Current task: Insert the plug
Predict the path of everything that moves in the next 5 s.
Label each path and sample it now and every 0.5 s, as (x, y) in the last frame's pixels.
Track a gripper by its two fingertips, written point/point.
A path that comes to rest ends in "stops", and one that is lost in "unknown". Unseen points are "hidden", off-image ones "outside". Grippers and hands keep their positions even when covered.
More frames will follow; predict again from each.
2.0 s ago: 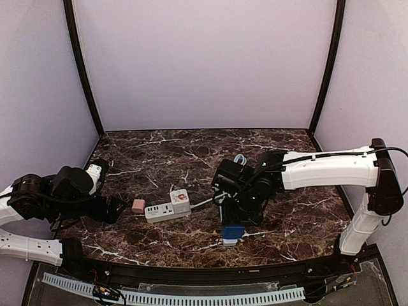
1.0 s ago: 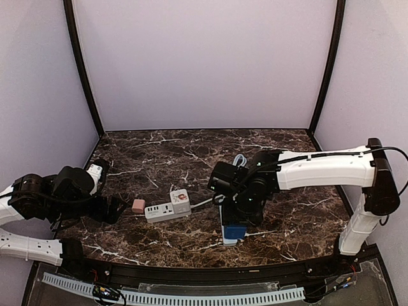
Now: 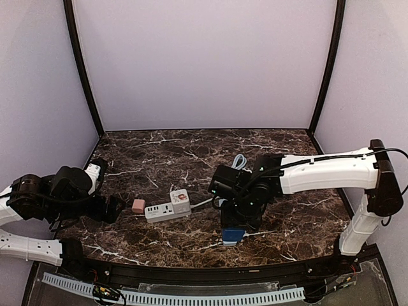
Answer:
blue cube adapter: (233, 229) (235, 228) (234, 228) (232, 229) (234, 228) (233, 229) (233, 230) (233, 231) (232, 231) (234, 228) (236, 219)
light blue power strip: (228, 222) (228, 222) (228, 222) (228, 222) (228, 222) (228, 222) (228, 222) (228, 222) (228, 222) (229, 220) (230, 212)
robot's right gripper: (224, 227)/(242, 228) (226, 224)/(244, 226) (225, 225)/(243, 227) (224, 224)/(241, 226) (226, 224)/(244, 225) (224, 226)/(242, 226) (223, 228)/(241, 227) (224, 233)/(242, 231) (223, 233)/(241, 231) (225, 231)/(243, 229) (229, 217)/(246, 215)

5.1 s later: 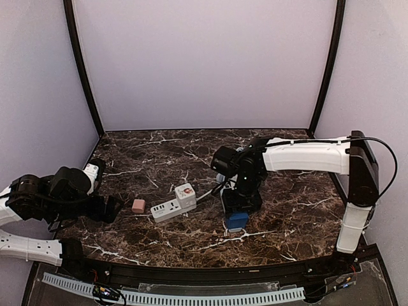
pink plug: (138, 206) (138, 206) (138, 206) (138, 206) (138, 206) (138, 206) (138, 206) (138, 198) (140, 176) (149, 153) (151, 149)
robot's left gripper: (99, 195)/(124, 204) (103, 191)/(128, 201) (112, 193)/(139, 203) (112, 201)/(134, 205) (128, 200)/(147, 204) (129, 203)/(145, 206) (133, 204)/(146, 206) (136, 202)/(144, 203) (137, 172)/(146, 170) (149, 155)/(153, 145) (150, 155)/(151, 143)
robot's right gripper: (230, 216)/(246, 214) (230, 215)/(246, 213) (220, 205)/(248, 203) (220, 187)/(249, 188) (226, 181)/(256, 183) (228, 184)/(257, 186) (227, 185)/(257, 187) (227, 183)/(257, 185) (217, 150)/(244, 160) (183, 130)/(211, 135) (161, 139)/(188, 142)

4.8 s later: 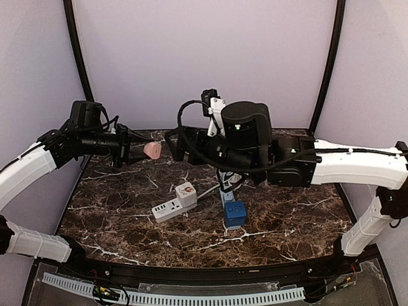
pink plug: (152, 150) (149, 149) hidden (150, 149) (151, 149) (151, 149) (154, 152) (192, 168) (235, 182) (247, 186) (252, 186)
robot's left gripper: (150, 154)/(153, 143) (149, 153)/(150, 141) (149, 154)/(150, 141) (151, 154)/(152, 142) (152, 154)/(153, 142) (152, 154)/(153, 142) (152, 165)/(154, 136) (140, 183)/(152, 158) (124, 179)/(142, 184) (139, 194)/(149, 211) (151, 200)/(161, 215)
robot's right gripper: (166, 136)/(195, 137) (153, 146)/(178, 150) (145, 151)/(166, 153) (149, 150)/(165, 151) (150, 150)/(163, 151) (151, 150)/(159, 151) (153, 154)/(161, 155) (195, 163)/(203, 165) (237, 183)/(244, 185) (248, 188)/(255, 191) (253, 187)/(260, 190)

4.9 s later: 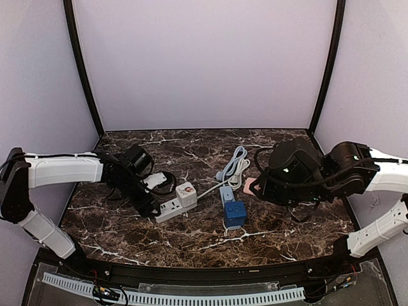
white cube adapter: (186, 194) (187, 192) (186, 187) (176, 187) hidden (178, 189) stops
pink plug: (251, 186) (260, 189) (267, 190) (269, 190) (272, 197) (265, 194) (219, 196) (198, 201) (183, 207) (182, 202) (182, 202)
robot's left gripper: (150, 199)/(159, 214) (160, 207)/(166, 217) (161, 205)/(167, 212) (161, 214)/(172, 217) (168, 220)/(186, 220) (158, 221)/(185, 222) (127, 195)/(154, 196) (100, 186)/(126, 190) (85, 172)/(112, 179) (84, 170)/(110, 177) (83, 169)/(109, 176)
robot's right gripper: (252, 187)/(259, 190) (262, 189)/(269, 192) (269, 190)/(275, 194) (270, 190)/(277, 194) (272, 198)/(280, 201) (266, 193)/(274, 196) (218, 192)/(227, 195) (186, 199)/(194, 201) (181, 206)/(189, 207) (179, 202)/(186, 203) (179, 201)/(186, 203)

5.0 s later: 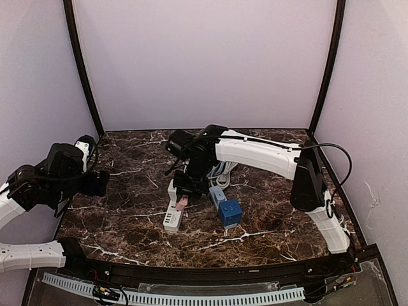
white power strip: (175, 208) (175, 208) (175, 208) (179, 208) (183, 209) stops
white cube adapter: (178, 190) (178, 190) (178, 190) (180, 190) (184, 190) (186, 190) hidden hidden (185, 189) stops
robot's right gripper: (179, 201)/(186, 203) (178, 200)/(185, 202) (179, 202)/(186, 203) (183, 201)/(190, 203) (188, 203)/(195, 204) (187, 203)/(194, 204) (185, 205)/(195, 208) (178, 200)/(194, 205) (178, 189)/(192, 194) (181, 192)/(188, 194) (184, 195)/(189, 197)

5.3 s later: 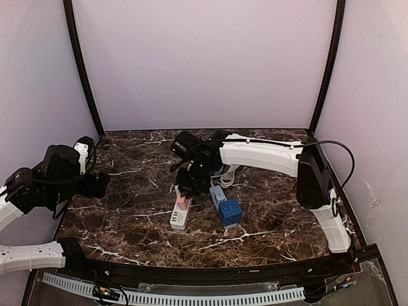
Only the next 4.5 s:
robot's left gripper: (84, 170)/(110, 177) (83, 169)/(109, 177) (83, 170)/(109, 177) (83, 170)/(109, 177) (83, 170)/(109, 177) (82, 169)/(108, 176) (85, 170)/(111, 178) (86, 162)/(113, 172) (73, 161)/(99, 165) (70, 164)/(96, 164)
robot's right gripper: (183, 196)/(187, 197) (186, 198)/(190, 199) (186, 198)/(190, 199) (187, 190)/(195, 192) (189, 162)/(200, 165) (196, 137)/(222, 145) (231, 149)/(260, 155) (257, 149)/(286, 153) (273, 157)/(299, 162) (289, 152)/(313, 158)

